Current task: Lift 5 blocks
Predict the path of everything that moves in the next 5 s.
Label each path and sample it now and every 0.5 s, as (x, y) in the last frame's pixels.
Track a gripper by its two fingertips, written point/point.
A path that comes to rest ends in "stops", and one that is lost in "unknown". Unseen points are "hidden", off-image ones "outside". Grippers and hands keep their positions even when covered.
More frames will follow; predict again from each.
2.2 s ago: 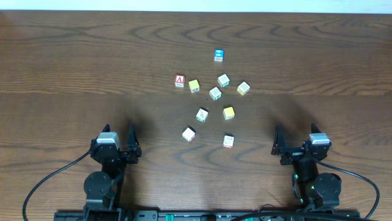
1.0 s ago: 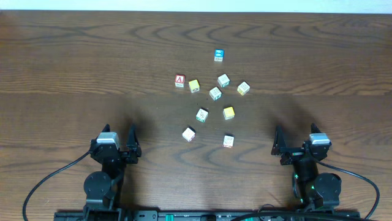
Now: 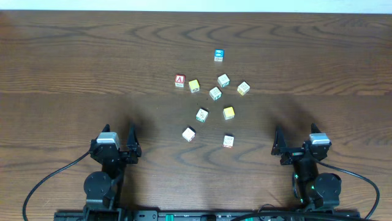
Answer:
robot's right gripper: (278, 126)/(310, 125) (278, 126)/(310, 125) (284, 126)/(319, 124) (280, 127)/(315, 124) (269, 130)/(300, 123) (257, 137)/(285, 125) (257, 125)/(284, 114) (241, 114)/(269, 105) (238, 113)/(267, 103) (233, 103)/(260, 91) (238, 89)/(262, 74)

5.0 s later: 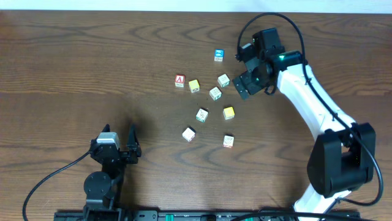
cream block with yellow side: hidden hidden hidden hidden hidden hidden hidden (243, 88) hidden (257, 101) hidden
robot's right gripper: (238, 89)/(262, 74) (240, 97)/(259, 86) (237, 94)/(253, 83) (236, 89)/(251, 78) (236, 92)/(249, 83) (238, 89)/(247, 83) (240, 90)/(247, 86) (239, 89)/(245, 86) (247, 85)/(253, 83) (256, 104)/(263, 103) (281, 118)/(290, 116)

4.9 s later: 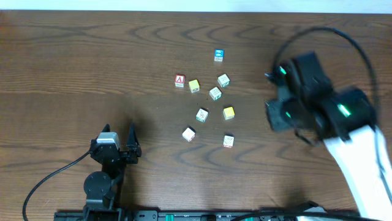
robot's right gripper: (272, 112)/(281, 110) (282, 137)/(291, 136) (247, 131)/(253, 131) (239, 138)/(245, 138) (235, 140)/(242, 140) (237, 140)/(243, 140) (237, 143)/(245, 144) (234, 140)/(247, 140) (232, 136)/(247, 135) (222, 119)/(242, 116) (220, 116)/(236, 113)

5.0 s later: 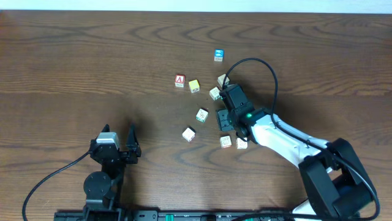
cream block with yellow side: (242, 143) (242, 143) (242, 143) (242, 143) (242, 143) (242, 143) (242, 143) (240, 141) (237, 139) (235, 136) (233, 135)
robot's right gripper: (220, 116)/(236, 113) (223, 112)/(233, 110) (223, 112)/(233, 110) (224, 112)/(234, 110) (226, 112)/(232, 110) (232, 115)/(238, 113) (256, 123)/(263, 123) (256, 144)/(263, 144) (249, 143)/(256, 143) (241, 136)/(248, 136) (241, 135)/(247, 135)

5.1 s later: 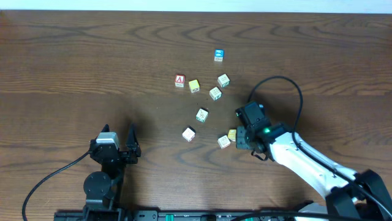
robot's right gripper: (242, 137)/(250, 137) (242, 143)/(254, 143) (243, 141)/(256, 141) (246, 138)/(254, 138) (243, 135)/(253, 135) (244, 132)/(254, 132) (235, 128)/(245, 127) (207, 115)/(227, 111) (195, 108)/(211, 109) (196, 109)/(211, 113) (200, 114)/(210, 117)

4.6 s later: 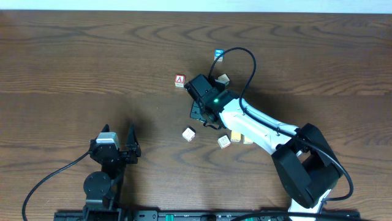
white block with green side: (202, 115) hidden hidden hidden hidden hidden hidden (266, 138) (262, 139) (257, 139) hidden
robot's right gripper: (197, 110)/(211, 114) (200, 113)/(209, 116) (201, 114)/(207, 115) (225, 108)/(231, 109) (266, 116)/(274, 116) (266, 129)/(273, 130) (268, 135)/(275, 136) (262, 134)/(269, 134) (258, 138)/(264, 138) (254, 136)/(260, 136) (248, 134)/(254, 134)

